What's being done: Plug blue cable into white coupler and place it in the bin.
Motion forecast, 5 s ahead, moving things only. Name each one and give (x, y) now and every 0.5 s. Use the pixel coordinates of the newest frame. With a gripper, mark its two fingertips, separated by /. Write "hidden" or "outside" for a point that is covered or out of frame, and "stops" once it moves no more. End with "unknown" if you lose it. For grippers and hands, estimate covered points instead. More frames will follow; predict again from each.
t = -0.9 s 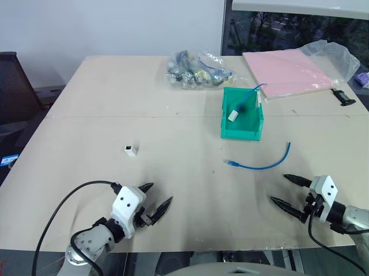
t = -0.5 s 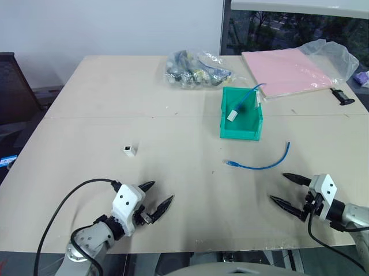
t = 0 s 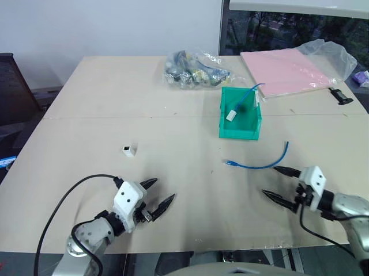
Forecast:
blue network cable: (264, 166) (258, 167) (252, 169) (240, 173) (239, 173) (242, 173) (246, 149) (252, 152) (258, 154) (263, 148) (262, 146)
left gripper: (158, 179)/(175, 194) (170, 172)/(182, 192) (181, 166)/(188, 190) (195, 165)/(197, 188) (205, 169)/(205, 182) (209, 178)/(209, 182) (221, 163)/(221, 165) (219, 166)/(221, 174) (217, 169)/(221, 182) (144, 147)/(162, 153) (125, 147)/(146, 148)
right gripper: (273, 167)/(262, 190) (248, 167)/(243, 181) (224, 167)/(225, 171) (232, 157)/(226, 178) (247, 155)/(236, 180) (244, 162)/(237, 184) (233, 158)/(225, 174) (230, 158)/(225, 169) (227, 159)/(225, 163) (234, 151)/(232, 155) (233, 150)/(232, 154)

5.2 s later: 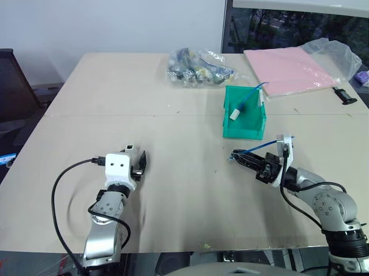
blue network cable: (261, 146) (261, 149) (265, 136) (256, 137) (251, 136) (245, 133) (238, 130) (234, 131) (234, 132) (254, 94) (255, 81)
white coupler: (129, 151) (131, 150) (199, 158) (211, 162) (212, 161) (212, 163) (211, 165) (208, 165) (209, 167) (226, 127) (235, 116)
left gripper: (123, 150)/(145, 150) (128, 147)/(140, 144) (206, 154)/(210, 160) (219, 160)/(220, 169) (219, 159)/(221, 169) (219, 161)/(222, 171) (219, 163)/(222, 172) (217, 162)/(220, 172) (218, 162)/(221, 175) (209, 124)/(220, 143) (204, 103)/(222, 119)
right gripper: (233, 151)/(231, 155) (233, 152)/(231, 156) (232, 145)/(230, 150) (221, 152)/(220, 158) (216, 155)/(215, 162) (214, 156)/(213, 163) (212, 159)/(212, 165) (209, 158)/(209, 164) (209, 156)/(208, 161) (228, 113)/(227, 118) (250, 85)/(246, 91)

